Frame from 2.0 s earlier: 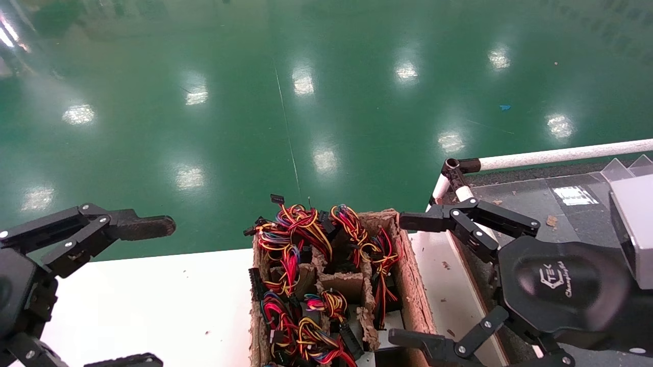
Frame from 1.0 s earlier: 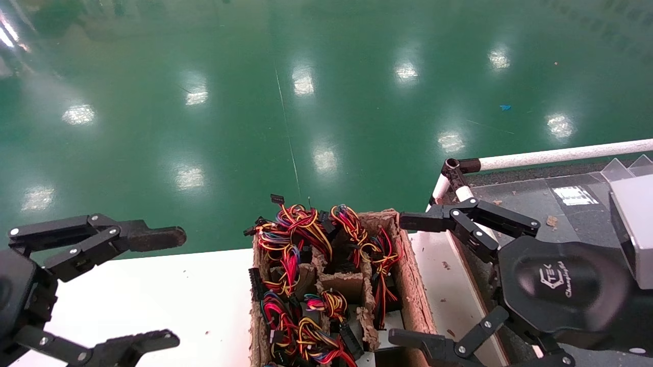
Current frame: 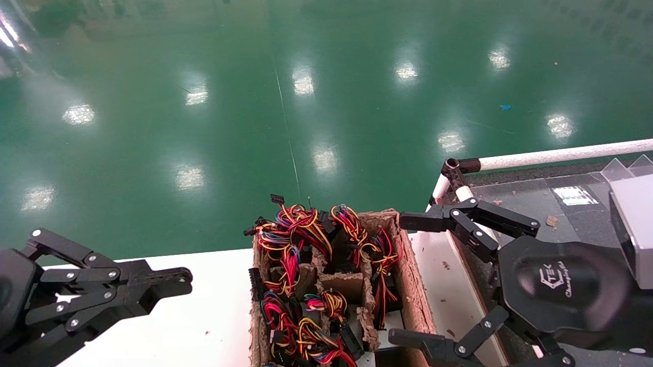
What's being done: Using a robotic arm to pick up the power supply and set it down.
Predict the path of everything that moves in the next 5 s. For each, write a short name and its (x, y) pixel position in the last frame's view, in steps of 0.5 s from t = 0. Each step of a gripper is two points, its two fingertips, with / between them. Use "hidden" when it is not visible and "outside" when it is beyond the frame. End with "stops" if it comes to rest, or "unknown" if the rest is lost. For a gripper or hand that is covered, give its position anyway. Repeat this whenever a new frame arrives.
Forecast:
robot's left gripper: outside/(5, 290) outside/(5, 288) outside/(6, 266) outside outside stops
robot's right gripper: (357, 303)/(370, 213) (356, 300)/(370, 211) (349, 285)/(364, 212) (360, 275)/(366, 217) (365, 261)/(363, 211) (373, 251)/(370, 205) (376, 254)/(374, 216) (374, 247)/(373, 228) (369, 242)/(369, 236) (364, 237)/(365, 234) (365, 216)/(365, 213)

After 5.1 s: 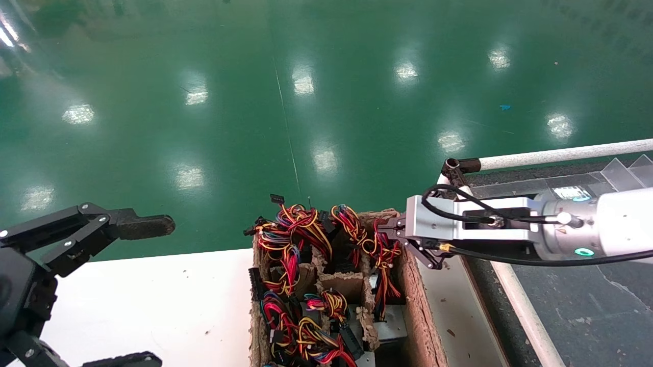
grey power supply with colored cables: (388, 307) (387, 297) (388, 280) (399, 238) (433, 190) (467, 142) (571, 141) (547, 174) (520, 173) (502, 162) (495, 163)
robot's right gripper: (365, 211)/(365, 209) (347, 207)/(347, 204) (342, 164)/(342, 161) (361, 81)/(362, 78) outside outside outside (604, 13)/(607, 9) (541, 21)/(544, 18) (515, 27)/(517, 24) (509, 31)/(513, 24)

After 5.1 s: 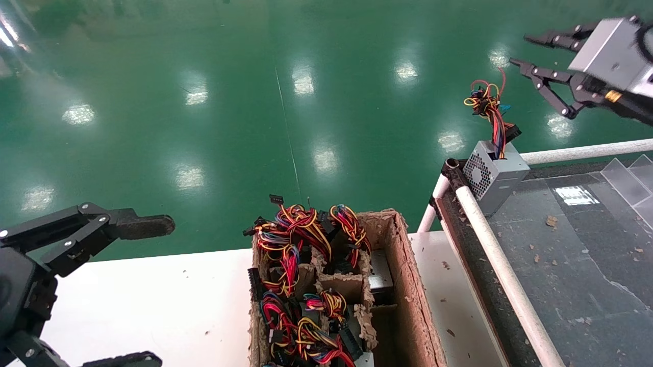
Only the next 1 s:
robot's right gripper: (505, 33)/(511, 23) (459, 82)/(476, 53) (420, 140)/(443, 95)

